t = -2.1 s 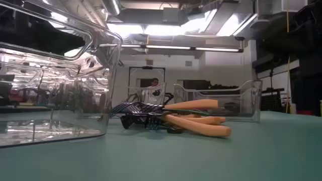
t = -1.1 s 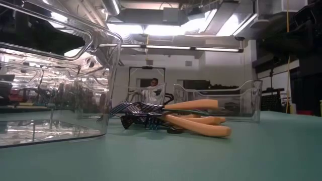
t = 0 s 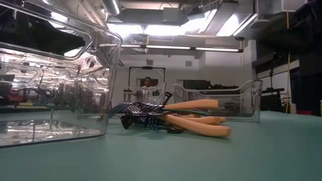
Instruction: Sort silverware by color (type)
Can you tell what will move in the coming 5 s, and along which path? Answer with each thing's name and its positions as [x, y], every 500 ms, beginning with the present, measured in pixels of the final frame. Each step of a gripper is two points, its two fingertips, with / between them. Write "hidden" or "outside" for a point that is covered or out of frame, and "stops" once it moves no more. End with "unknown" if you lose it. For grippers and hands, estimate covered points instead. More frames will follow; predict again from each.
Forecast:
orange-handled silver fork: [181, 106] [181, 106] [181, 106] [181, 106] [181, 106] [181, 106] [181, 106] [180, 107] [180, 107] [180, 107] [182, 99]
iridescent metal fork: [161, 110] [161, 110] [161, 110] [161, 110] [161, 110] [161, 110] [161, 110] [162, 110] [162, 110] [171, 111] [174, 111]
robot's right gripper: [265, 35]/[260, 39] [262, 18]/[256, 28] outside outside/[201, 3] [170, 32]/[173, 36] [180, 77]/[182, 77] [185, 107]/[188, 105] [185, 113]/[188, 111] [186, 113]/[188, 112] [187, 113]/[187, 113] [191, 100]/[191, 100]

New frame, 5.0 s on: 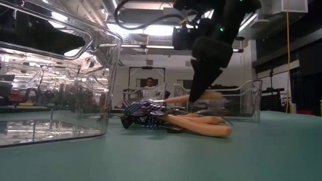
orange-handled silver fork: [182, 99] [184, 71] [190, 52] [202, 39] [220, 53] [223, 84] [222, 102] [225, 108] [227, 114] [228, 116] [228, 117]
robot's left gripper: [85, 43]/[83, 41] [85, 43]/[82, 41] [85, 43]/[83, 41] [85, 43]/[83, 41] [85, 43]/[83, 41] [85, 43]/[82, 41] [85, 43]/[83, 41] [85, 43]/[83, 41] [85, 43]/[83, 41] [85, 43]/[83, 41] [83, 23]/[81, 20]
robot's right gripper: [191, 100]/[191, 100] [191, 71]/[192, 71] [202, 48]/[202, 48] [215, 38]/[214, 37] [236, 48]/[236, 47] [225, 91]/[226, 90] [228, 104]/[229, 104] [230, 113]/[231, 112] [230, 114]/[230, 113] [229, 114]/[230, 113] [227, 108]/[228, 108]

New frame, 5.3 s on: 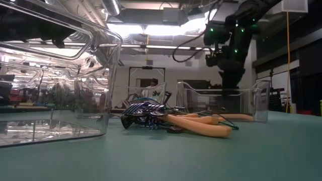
robot's right gripper: [223, 97]/[224, 97] [207, 73]/[208, 74] [201, 56]/[201, 60] [185, 73]/[185, 76] [175, 101]/[176, 103] [175, 111]/[176, 112] [181, 103]/[182, 104] [178, 108]/[178, 108] [179, 114]/[179, 113] [179, 116]/[179, 116] [179, 117]/[179, 116]

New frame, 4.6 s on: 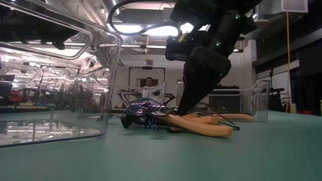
iridescent metal fork: [177, 112] [177, 112] [178, 111] [180, 101] [168, 74] [152, 55] [136, 40] [126, 26] [124, 22] stops
robot's left gripper: [84, 26]/[82, 23] [84, 26]/[82, 23] [84, 26]/[82, 22] [84, 26]/[82, 22] [84, 27]/[82, 23] [84, 27]/[82, 23] [83, 25]/[81, 21] [83, 24]/[80, 20] [89, 20]/[86, 15] [100, 12]/[97, 7] [110, 6]/[108, 1]
robot's right gripper: [179, 116]/[179, 116] [179, 116]/[179, 116] [179, 116]/[179, 116] [182, 106]/[182, 106] [168, 75]/[168, 75] [154, 54]/[154, 54] [132, 34]/[132, 34] [121, 14]/[121, 14] [118, 5]/[118, 5] [118, 6]/[118, 6] [119, 9]/[119, 9]

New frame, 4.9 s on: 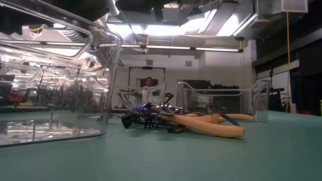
iridescent metal fork: [124, 21] [124, 22] [121, 22] [119, 24] [117, 24] [118, 24] [120, 23] [121, 23] [133, 36] [135, 61] [134, 90]
robot's left gripper: [109, 8]/[107, 3] [110, 1]/outside [113, 4]/outside outside outside outside [114, 1]/[113, 0] [121, 3]/[121, 2] [140, 28]/[140, 28] [138, 72]/[138, 72] [130, 97]/[130, 97]
robot's right gripper: [118, 7]/[118, 7] [119, 9]/[119, 9] [116, 6]/[116, 6] [113, 14]/[113, 14] [112, 11]/[112, 11] [112, 11]/[112, 11] [111, 11]/[113, 13] [150, 24]/[153, 28] [185, 39]/[185, 42] [191, 50]/[190, 53] [188, 49]/[187, 52]

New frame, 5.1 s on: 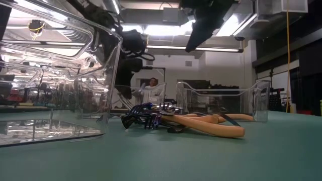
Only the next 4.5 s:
iridescent metal fork: [134, 96] [130, 106] [129, 109] [129, 110] [129, 111] [129, 112] [131, 113] stops
robot's left gripper: [129, 100]/[129, 100] [126, 111]/[127, 111] [128, 110]/[129, 110] [127, 110]/[129, 110] [130, 98]/[133, 97] [136, 88]/[139, 85] [143, 82]/[146, 79] [145, 83]/[148, 80] [159, 70]/[161, 64] [154, 81]/[157, 75]
robot's right gripper: [187, 49]/[187, 51] [185, 47]/[184, 50] [185, 47]/[184, 50] [185, 47]/[184, 50] [185, 47]/[185, 50] [195, 49]/[193, 51] [209, 45]/[204, 47] [208, 46]/[204, 47] [208, 45]/[203, 47] [204, 42]/[199, 44]

